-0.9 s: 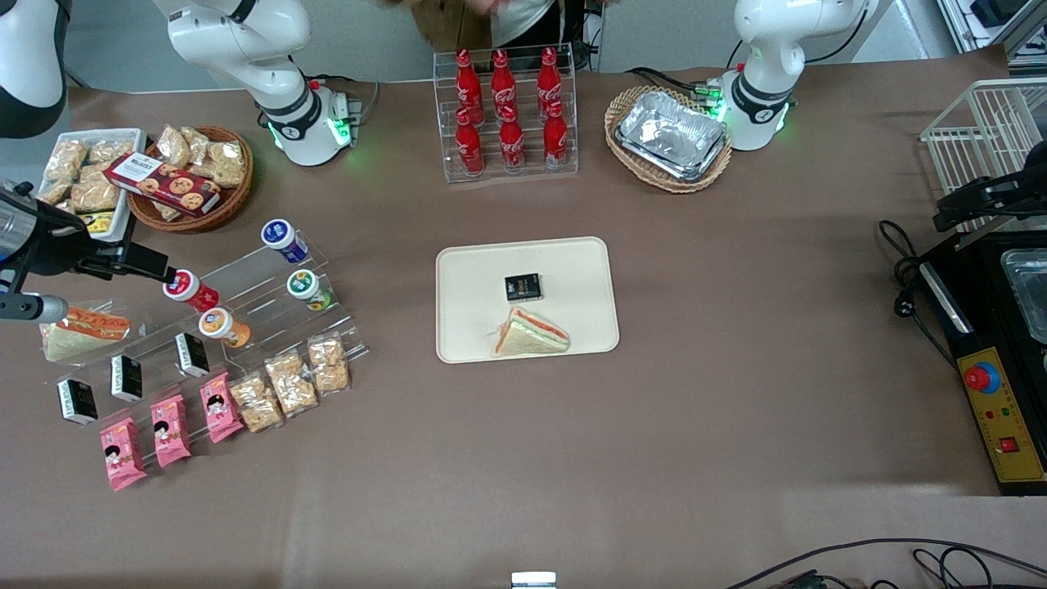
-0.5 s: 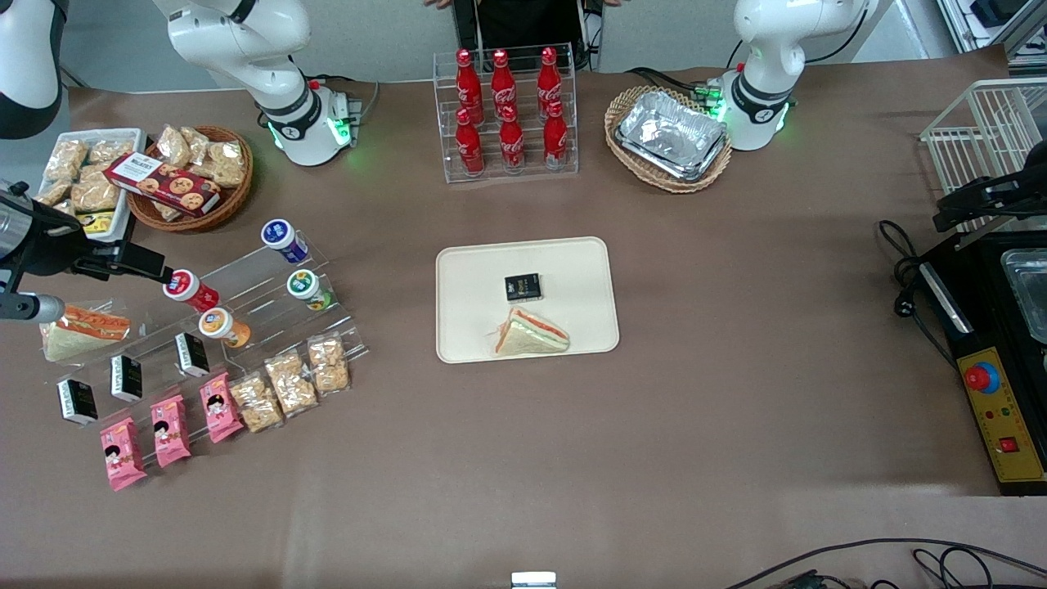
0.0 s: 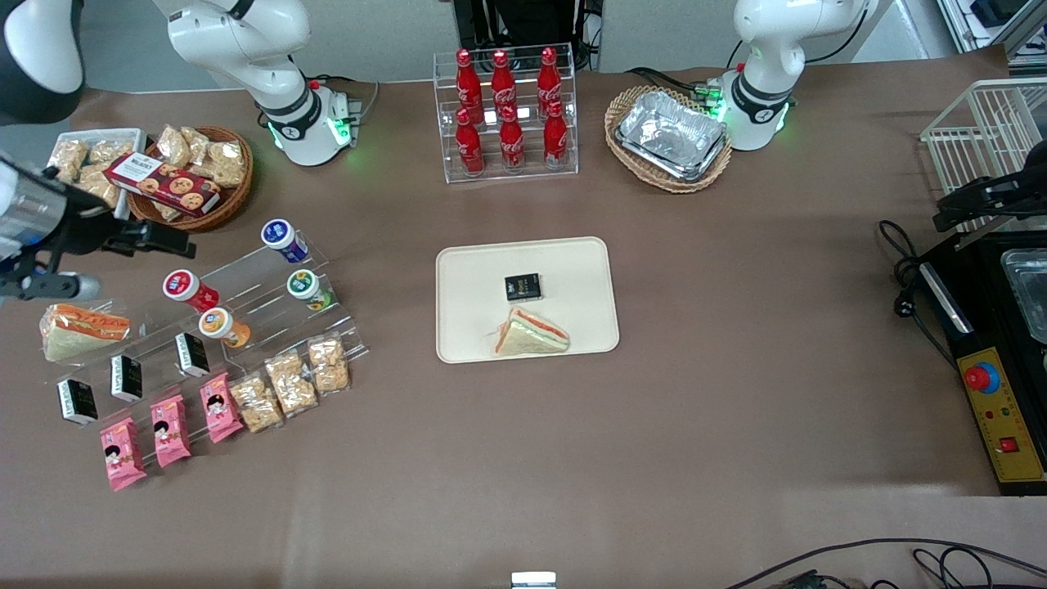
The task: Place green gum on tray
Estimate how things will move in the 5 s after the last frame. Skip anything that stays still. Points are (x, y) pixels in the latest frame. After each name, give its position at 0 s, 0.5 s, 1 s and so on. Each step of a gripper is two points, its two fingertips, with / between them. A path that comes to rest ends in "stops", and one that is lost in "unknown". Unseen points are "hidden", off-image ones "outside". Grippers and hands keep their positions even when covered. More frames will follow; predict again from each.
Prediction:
green gum bottle: (309, 290) (309, 290) (309, 290) (309, 290) (310, 290) (295, 300) (237, 287) (208, 265) (334, 249) (436, 263) (461, 275)
gripper: (137, 250)/(192, 252) (216, 234)/(266, 236) (263, 262)/(308, 264) (279, 285)/(323, 285) (297, 286)/(330, 285) (283, 296)/(310, 294) (218, 285)/(249, 281) (172, 258)/(207, 253) (314, 233)/(349, 234) (428, 252)/(457, 256) (453, 269)/(479, 272)

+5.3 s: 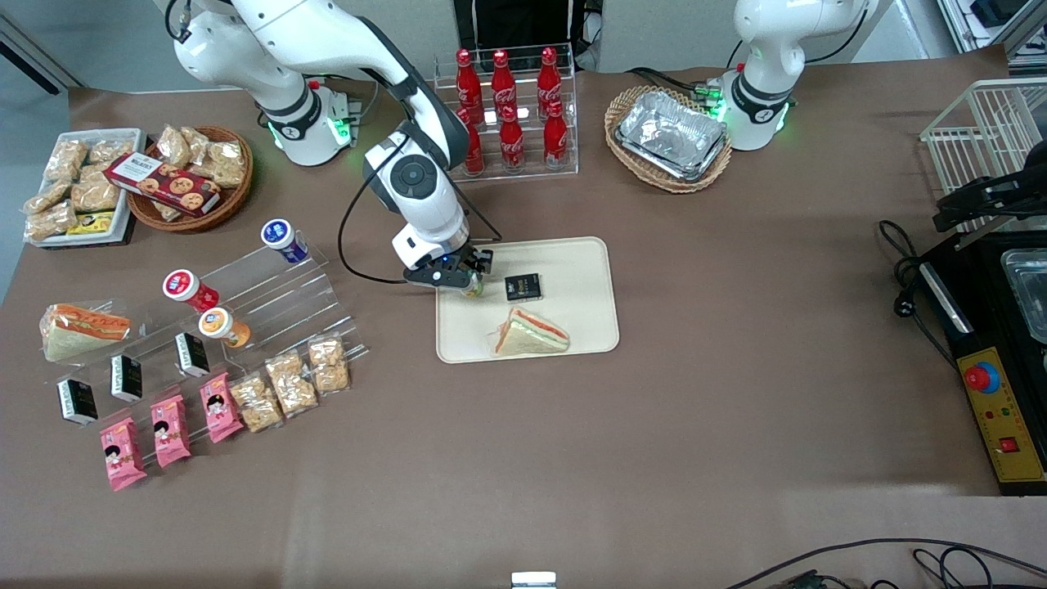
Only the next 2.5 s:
gripper: (458, 274)/(483, 277) (459, 276)/(484, 279) (446, 279)/(485, 285) (353, 297)/(398, 300) (250, 287)/(300, 288) (158, 266)/(211, 270)

